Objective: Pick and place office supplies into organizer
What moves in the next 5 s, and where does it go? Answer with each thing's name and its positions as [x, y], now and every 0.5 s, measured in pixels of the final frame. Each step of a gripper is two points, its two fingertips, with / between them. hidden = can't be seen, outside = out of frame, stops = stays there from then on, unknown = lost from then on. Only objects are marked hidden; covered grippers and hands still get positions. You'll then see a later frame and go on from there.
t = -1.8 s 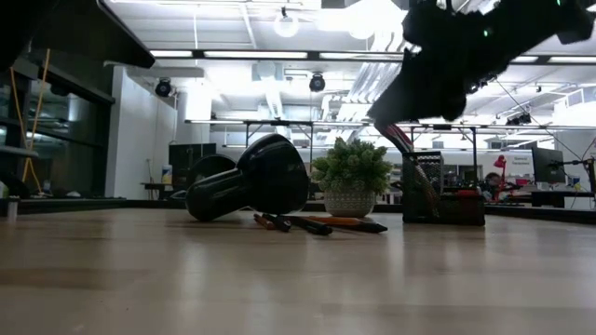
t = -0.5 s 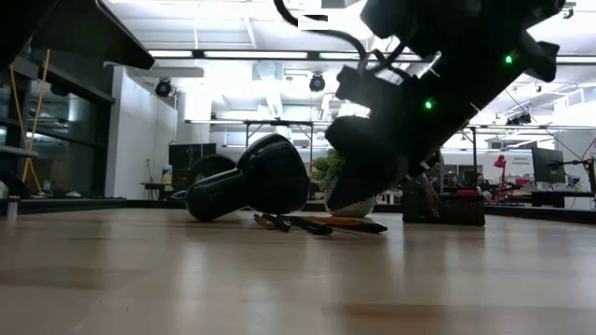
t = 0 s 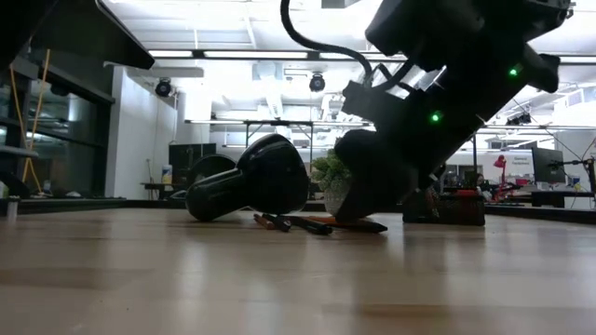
orange pencil: [328, 221] [296, 212] [328, 192] [382, 105] [445, 98] [469, 99] [423, 59] [417, 66] [416, 59] hidden hidden
black pen: [350, 225] [352, 225] [361, 210] [443, 227] [463, 226] stops
black pen: [277, 222] [270, 223] [264, 224] stops
orange pencil: [264, 221] [241, 222] stops
robot's left gripper: [153, 45]/[153, 45] [153, 45]/[154, 45] [153, 45]/[153, 45] [153, 45]/[153, 45] [154, 44]/[154, 45] [158, 39]/[158, 39] [157, 39]/[158, 40] [153, 44]/[153, 45] [154, 43]/[154, 44] outside outside
robot's right gripper: [340, 219]/[350, 215] [348, 228]/[349, 227] [393, 196]/[393, 196] [433, 99]/[433, 98] [504, 87]/[504, 87] [529, 76]/[529, 76] [473, 38]/[473, 39] [461, 49]/[461, 50] [469, 34]/[469, 35] outside outside

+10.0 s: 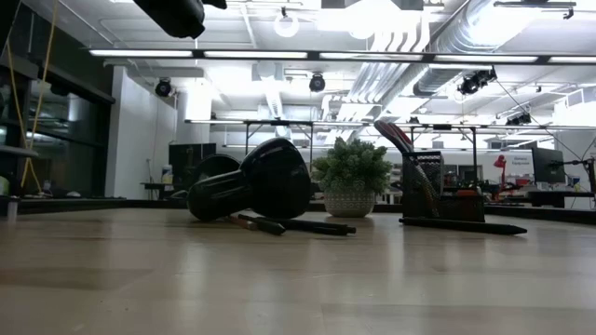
orange pencil: hidden hidden hidden hidden hidden [409, 93] [419, 135] [422, 157] [428, 167] stops
robot's left gripper: outside outside outside outside outside [407, 54]/[408, 54] [418, 84]/[421, 83] [414, 86]/[426, 81] [395, 13]/[406, 9] [370, 4]/[377, 2] [323, 59]/[328, 57]
robot's right gripper: outside outside outside [398, 7]/[398, 12] [463, 72]/[461, 76] [483, 49]/[476, 56] [485, 43]/[479, 51] [485, 42]/[478, 50] [486, 43]/[479, 50] [484, 44]/[476, 54] [498, 158]/[493, 158]

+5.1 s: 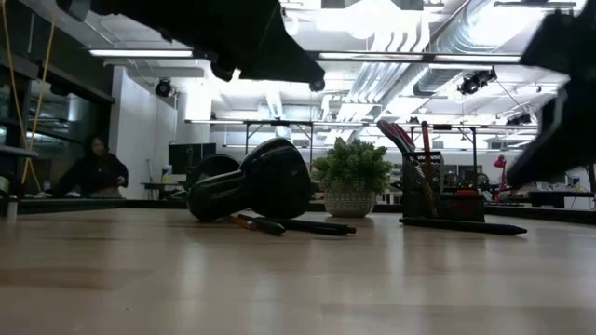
black pen: [463, 226] [463, 226] [463, 226] [456, 226] [449, 214] [445, 171] hidden hidden hidden hidden hidden
robot's left gripper: [320, 61]/[325, 59] [317, 66]/[322, 64] [318, 67]/[323, 64] [318, 66]/[323, 63] [319, 65]/[324, 62] [327, 40]/[333, 36] outside outside outside outside outside
robot's right gripper: [508, 179]/[503, 177] [542, 232]/[536, 223] [526, 253]/[525, 250] [499, 248]/[501, 244] [495, 248]/[495, 247] [464, 144]/[464, 145] outside outside outside outside outside

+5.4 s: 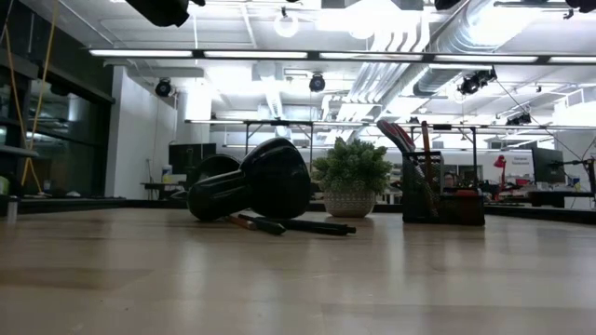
black pen: hidden hidden [378, 11] [403, 60] [422, 112] [420, 141] [421, 148] [422, 154] [423, 164] [424, 173] [425, 174]
robot's left gripper: outside outside outside [400, 22]/[402, 20] [420, 80]/[423, 78] [420, 99]/[423, 98] [424, 104]/[427, 102] [420, 107]/[431, 102] [420, 112]/[435, 104] [415, 123]/[437, 114] [420, 121]/[442, 116]
robot's right gripper: outside outside [441, 51]/[440, 53] [477, 62]/[476, 65] stops

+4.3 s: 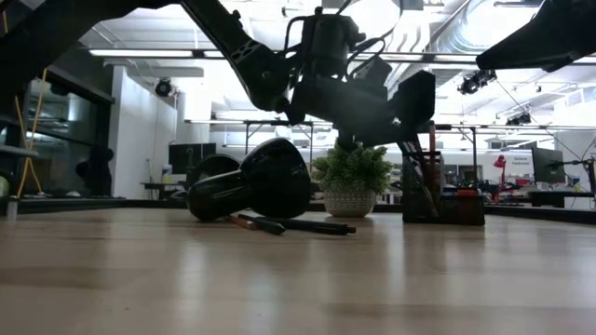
robot's left gripper: [412, 124]/[433, 117] [420, 120]/[442, 114] [421, 103]/[443, 97] [413, 50]/[435, 44] [357, 59]/[379, 48] [314, 49]/[337, 35] [294, 62]/[317, 47] [289, 69]/[312, 53] [287, 72]/[311, 55] stops
robot's right gripper: [477, 61]/[476, 64] [477, 61]/[476, 64] [477, 61]/[476, 64] [478, 62]/[476, 64] [466, 68]/[464, 70] [422, 120]/[422, 124] [379, 200]/[380, 201] [358, 227]/[363, 226] [340, 232]/[351, 232] [350, 244]/[362, 242] [348, 238]/[361, 234]

